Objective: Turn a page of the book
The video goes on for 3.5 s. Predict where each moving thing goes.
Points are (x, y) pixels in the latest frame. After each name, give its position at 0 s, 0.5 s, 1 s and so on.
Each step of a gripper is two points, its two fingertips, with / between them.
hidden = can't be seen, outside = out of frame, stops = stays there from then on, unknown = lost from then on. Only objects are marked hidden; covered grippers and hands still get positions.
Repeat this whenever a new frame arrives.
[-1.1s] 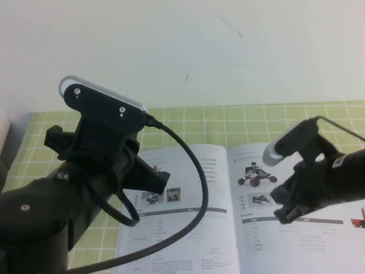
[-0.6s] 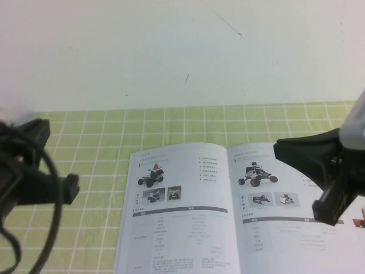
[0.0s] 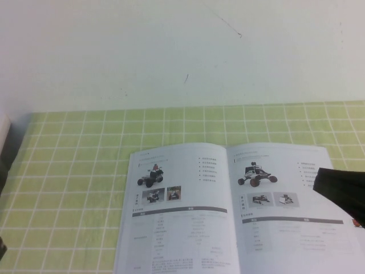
robot's left gripper: outside outside outside outside outside outside outside (23, 227)/(23, 227)
robot's right gripper: (324, 165)/(324, 164) (330, 160)/(330, 160) outside outside outside outside stops

